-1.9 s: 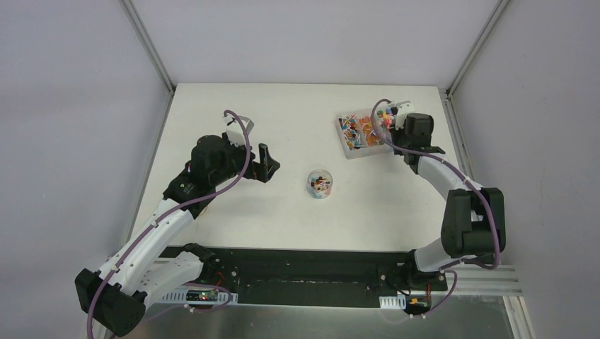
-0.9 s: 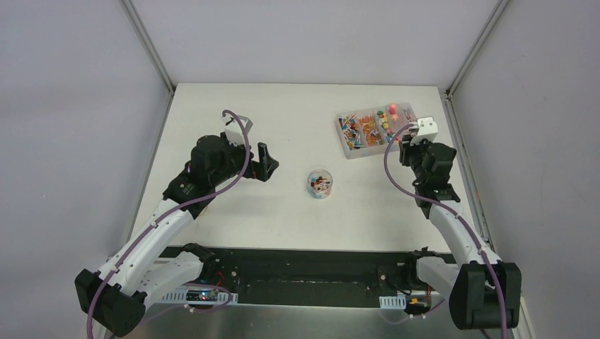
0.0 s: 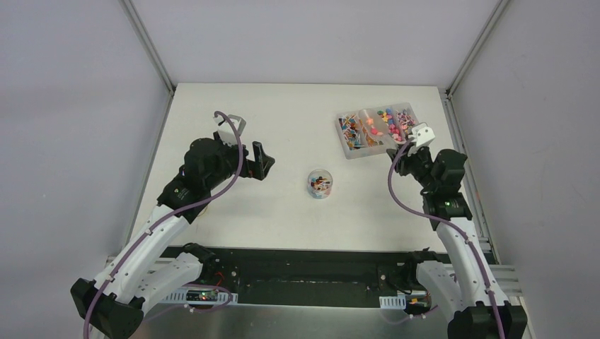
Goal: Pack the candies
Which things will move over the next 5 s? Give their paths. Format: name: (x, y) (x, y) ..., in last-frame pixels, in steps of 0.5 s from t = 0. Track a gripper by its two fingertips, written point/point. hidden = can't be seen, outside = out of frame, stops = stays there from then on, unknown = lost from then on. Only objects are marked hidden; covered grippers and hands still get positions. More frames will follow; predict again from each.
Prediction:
clear plastic scoop: (379, 134) (361, 154) (356, 171) (351, 178) (342, 181) (334, 181) (332, 180) (334, 178) hidden hidden (399, 129)
robot's right gripper: (388, 148)/(394, 145) (376, 167)/(380, 162) (370, 182)/(373, 175) (366, 184)/(368, 178) (359, 189)/(360, 182) (358, 185)/(360, 178) (358, 180)/(359, 173) (362, 168)/(364, 161) (384, 134)/(390, 129) (405, 135)/(411, 132) (403, 135)/(409, 132)

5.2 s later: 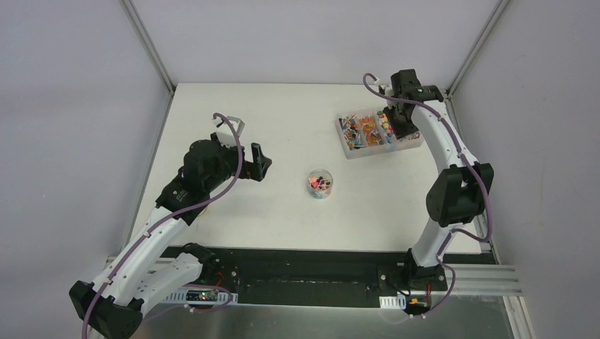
clear plastic scoop: (399, 129) (396, 128) (395, 130) (394, 132) (393, 133) (396, 132) (392, 128) (376, 134) (354, 170) (351, 179) (344, 179)
robot's right gripper: (403, 138)/(409, 135) (397, 134)/(403, 132) (398, 143)/(403, 141) (398, 146)/(404, 144) (398, 150)/(404, 148) (399, 152)/(405, 151) (398, 144)/(404, 143) (388, 154)/(393, 150) (373, 183)/(376, 177) stops

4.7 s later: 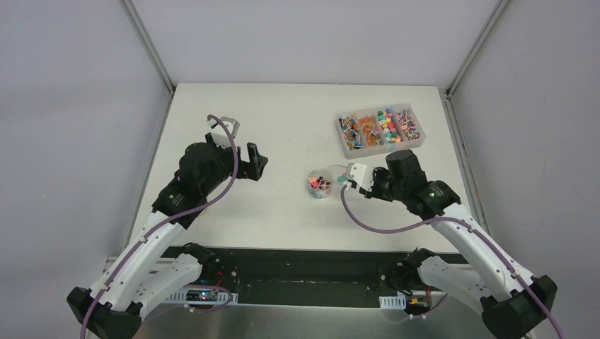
clear plastic scoop: (348, 180) (341, 179) (336, 179) (347, 168) hidden hidden (396, 129) stops
robot's right gripper: (372, 186)/(373, 180) (373, 183)/(374, 177) (371, 182)/(372, 175) (372, 176)/(373, 169) (384, 147)/(388, 142) (399, 134)/(405, 130) (402, 141)/(408, 138) (397, 142)/(402, 139) (399, 151)/(404, 149) stops

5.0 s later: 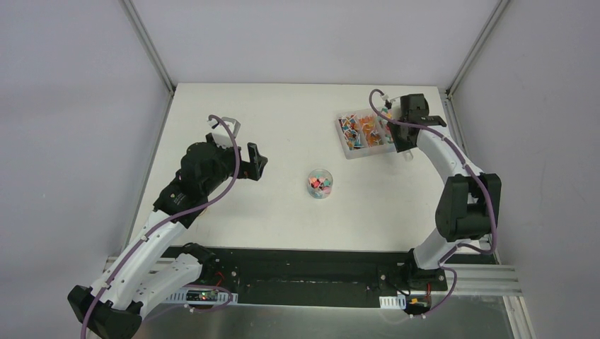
clear plastic scoop: (397, 131) (392, 130) (387, 127) (367, 142) (350, 164) (342, 177) (337, 182) stops
robot's right gripper: (400, 148)/(406, 146) (396, 149)/(402, 147) (390, 148)/(396, 146) (381, 161)/(386, 157) (372, 178)/(375, 172) (374, 185)/(376, 178) (372, 192)/(373, 185) (375, 185)/(375, 178) (379, 178)/(379, 171) stops

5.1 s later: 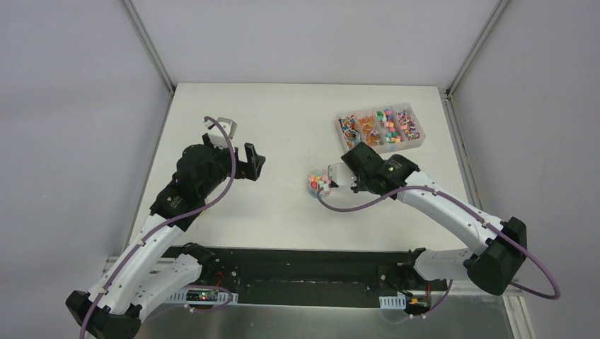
clear plastic scoop: (334, 179) (333, 179) (332, 180) (333, 174) (336, 165) stops
robot's left gripper: (238, 149)/(264, 156) (238, 149)/(264, 156) (238, 149)/(264, 156) (238, 148)/(264, 156) (233, 147)/(261, 154) (231, 147)/(259, 153) (231, 148)/(260, 153) (229, 152)/(258, 155) (205, 165)/(231, 156) (203, 177)/(219, 166) (203, 194)/(215, 185)
robot's right gripper: (381, 176)/(381, 169) (381, 175)/(380, 168) (379, 173)/(378, 167) (377, 173)/(378, 166) (359, 171)/(364, 166) (347, 176)/(352, 172) (346, 179)/(351, 174) (337, 177)/(358, 161) (340, 163)/(365, 151) (347, 163)/(373, 158) (358, 154)/(386, 152)

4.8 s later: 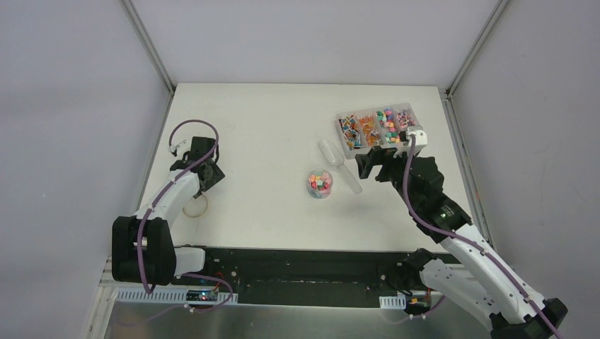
gold-rimmed jar lid: (195, 205) (195, 205) (197, 204) (202, 200) (213, 180) (239, 161) (261, 162) (269, 164) (273, 166) (275, 165) (291, 161)
robot's left gripper: (200, 189)/(215, 179) (204, 198)/(213, 191) (206, 198)/(208, 196) (208, 195)/(208, 195) (217, 169)/(217, 169) (249, 152)/(249, 152) (262, 163)/(262, 163) (267, 167)/(267, 167) (270, 169)/(270, 169) (270, 168)/(270, 170) (266, 159)/(273, 172)
robot's right gripper: (357, 154)/(385, 152) (359, 156)/(386, 153) (360, 156)/(388, 154) (358, 158)/(386, 156) (346, 163)/(371, 159) (316, 161)/(332, 160) (280, 169)/(290, 169) (267, 163)/(274, 163) (267, 159)/(274, 160) (268, 158)/(275, 159) (288, 149)/(297, 152)

